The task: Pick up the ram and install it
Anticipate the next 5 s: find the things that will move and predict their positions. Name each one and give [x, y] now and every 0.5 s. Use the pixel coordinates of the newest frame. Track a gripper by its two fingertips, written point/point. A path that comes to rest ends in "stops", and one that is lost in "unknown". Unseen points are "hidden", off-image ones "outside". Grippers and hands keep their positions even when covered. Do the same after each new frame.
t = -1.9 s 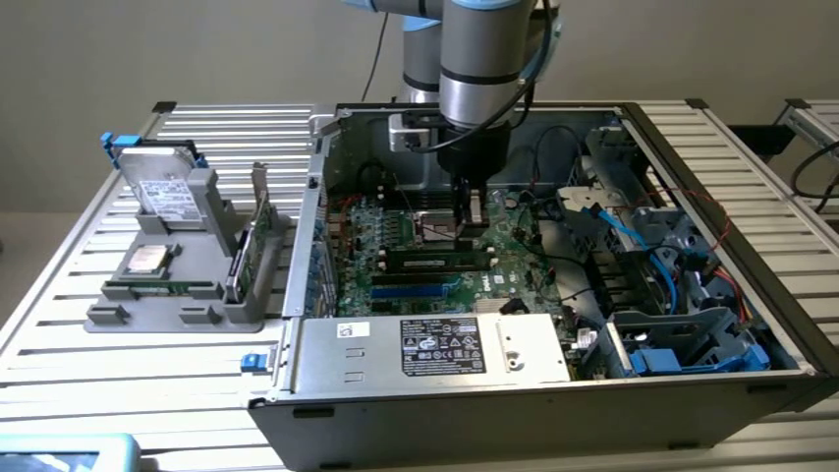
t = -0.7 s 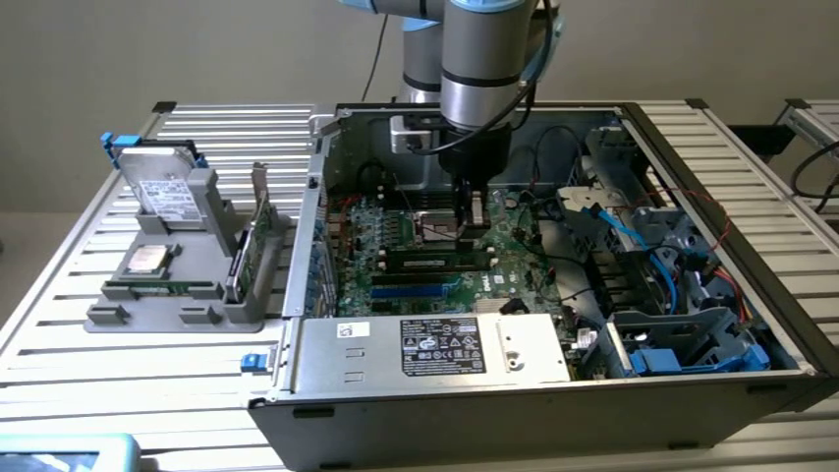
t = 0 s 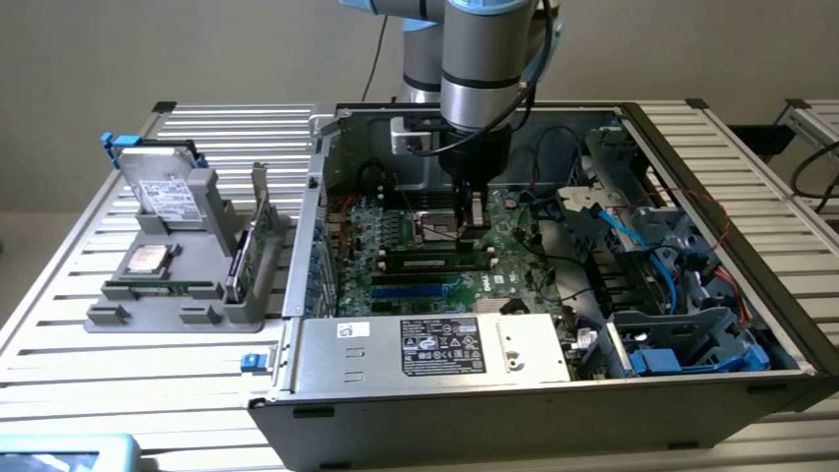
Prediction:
gripper: [463, 250]/[463, 251] [463, 251]/[463, 251] [463, 251]/[463, 251] [463, 251]/[463, 251] [463, 252]/[463, 252] [463, 252]/[463, 253] [463, 253]/[463, 253] [463, 253]/[463, 253] [460, 246]/[460, 246] [446, 246]/[446, 246] [433, 247]/[433, 247]

